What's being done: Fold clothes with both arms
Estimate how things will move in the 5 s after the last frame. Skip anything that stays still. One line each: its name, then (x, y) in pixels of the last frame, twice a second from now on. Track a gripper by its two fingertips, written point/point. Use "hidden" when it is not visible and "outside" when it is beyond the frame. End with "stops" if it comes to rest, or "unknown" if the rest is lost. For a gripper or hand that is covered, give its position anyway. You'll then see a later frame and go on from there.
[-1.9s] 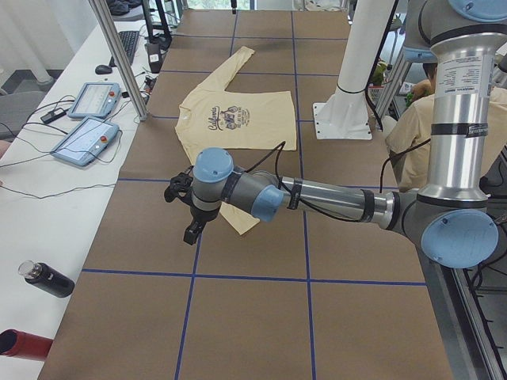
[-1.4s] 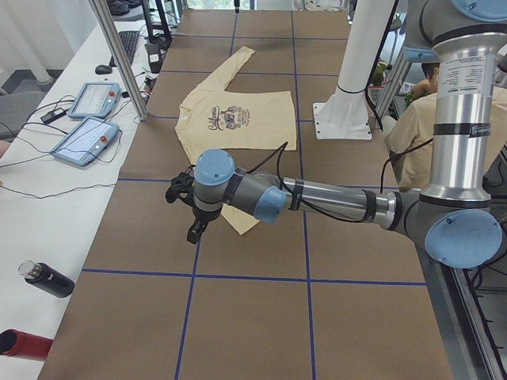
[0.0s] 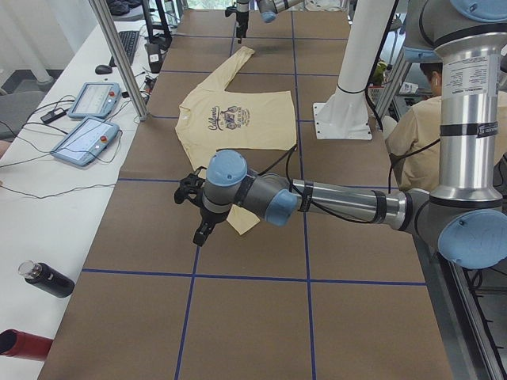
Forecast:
robot's left gripper: (201, 241)/(216, 218) (201, 241)/(216, 217) (200, 240)/(215, 217) (200, 240)/(215, 217) (200, 238)/(215, 215) (202, 238)/(217, 215) (204, 237)/(219, 213) (205, 237)/(220, 214) (206, 237)/(221, 213) (210, 230)/(224, 207) (210, 230)/(225, 207)
robot's right gripper: (241, 45)/(245, 39) (240, 49)/(245, 43) (240, 50)/(244, 45) (241, 50)/(245, 46) (242, 50)/(245, 46) (243, 50)/(247, 46) (244, 50)/(246, 47) (244, 49)/(244, 49) (242, 47)/(242, 46) (233, 56)/(233, 55) (220, 72)/(220, 72)

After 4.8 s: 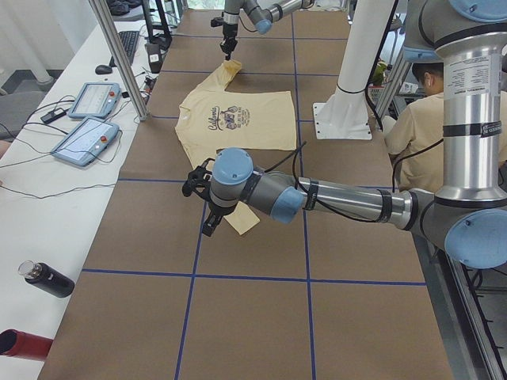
robot's left gripper: (210, 230)/(225, 207) (211, 231)/(226, 207) (212, 232)/(226, 208) (213, 231)/(227, 208) (220, 222)/(233, 199) (230, 216)/(240, 194) (238, 228)/(246, 206) (241, 233)/(248, 213) (241, 235)/(246, 220) (240, 238)/(245, 224) (241, 235)/(244, 228)
robot's right gripper: (224, 65)/(224, 65) (212, 86)/(212, 86) (207, 113)/(207, 113) (200, 123)/(201, 123) (189, 123)/(196, 123) (188, 120)/(203, 121) (196, 116)/(210, 118) (202, 114)/(215, 116) (206, 117)/(219, 118) stops

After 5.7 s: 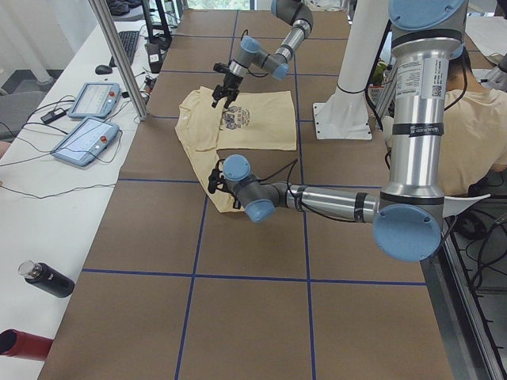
yellow long-sleeve shirt: (227, 131) (227, 127) (227, 124) (228, 121) stops
robot's left gripper: (239, 194)/(239, 193) (227, 133)/(227, 133) (214, 90)/(214, 90) (201, 76)/(201, 76) (196, 72)/(196, 72) (197, 68)/(197, 67) (200, 70)/(195, 60) (209, 66)/(204, 55) (225, 82)/(222, 70) (230, 95)/(229, 83) (230, 97)/(229, 84)
robot's right gripper: (215, 106)/(226, 106) (221, 83)/(229, 81) (227, 72)/(234, 68) (235, 69)/(240, 65) (236, 69)/(241, 65) (237, 69)/(241, 65) (237, 69)/(242, 65) (244, 77)/(250, 75) (263, 87)/(271, 84) (275, 92)/(284, 90) (283, 92)/(292, 89)

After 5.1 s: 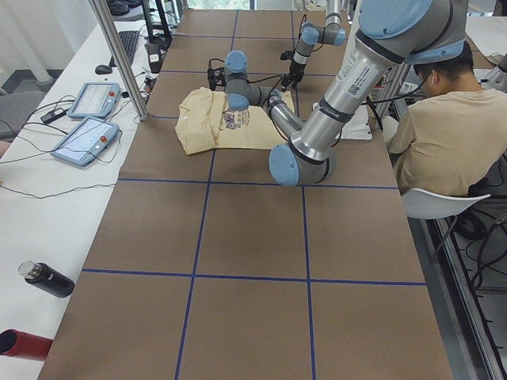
robot's left gripper: (230, 97)/(229, 84) (230, 97)/(229, 84) (230, 98)/(229, 85) (231, 99)/(229, 86) (231, 100)/(229, 87) (252, 121)/(249, 108) (276, 144)/(272, 132) (289, 151)/(284, 140) (298, 151)/(293, 142) stops

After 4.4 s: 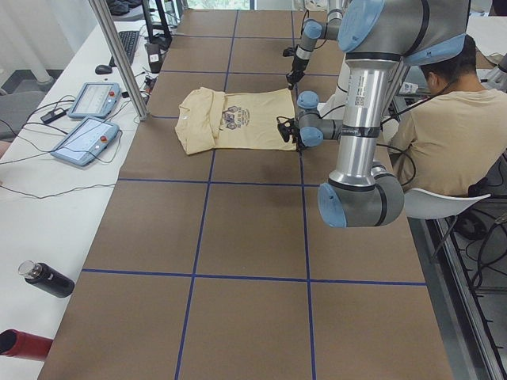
yellow long-sleeve shirt: (231, 120) (231, 120) (228, 120) (226, 119) (221, 118) (215, 119) (210, 120) (207, 120) stops
robot's left gripper: (298, 151)/(294, 143) (297, 150)/(294, 144) (295, 147)/(295, 147) (297, 136)/(297, 136) (265, 124)/(265, 124) (220, 120)/(220, 119) (195, 129)/(194, 129) (181, 133)/(181, 133) (176, 143)/(176, 143) (180, 146)/(180, 145) (182, 151)/(181, 142)
robot's right gripper: (290, 90)/(290, 90) (290, 90)/(290, 90) (290, 90)/(290, 90) (289, 85)/(289, 85) (264, 72)/(264, 72) (224, 68)/(224, 68) (201, 79)/(201, 79) (197, 85)/(197, 85) (196, 90)/(196, 90) stops

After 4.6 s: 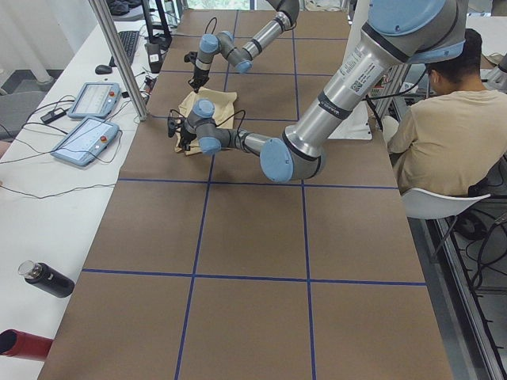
yellow long-sleeve shirt: (206, 121) (206, 121) (206, 121) (206, 121) (206, 121) (206, 121) (205, 120) (222, 114) (240, 107) (248, 106) (255, 107)
robot's left gripper: (181, 147)/(181, 145) (182, 151)/(181, 140) (186, 147)/(186, 135) (189, 147)/(189, 135) (189, 146)/(189, 133) (190, 149)/(190, 137) (189, 151)/(189, 139) (190, 149)/(190, 137) (199, 136)/(200, 123) (217, 125)/(216, 112) (246, 128)/(244, 116)
robot's right gripper: (196, 92)/(196, 92) (189, 90)/(195, 88) (191, 80)/(204, 78) (221, 82)/(233, 80) (226, 91)/(237, 89) (229, 96)/(239, 95) (234, 96)/(235, 96) (237, 90)/(238, 90) (278, 87)/(278, 87) (311, 90)/(315, 87) (293, 81)/(303, 77)

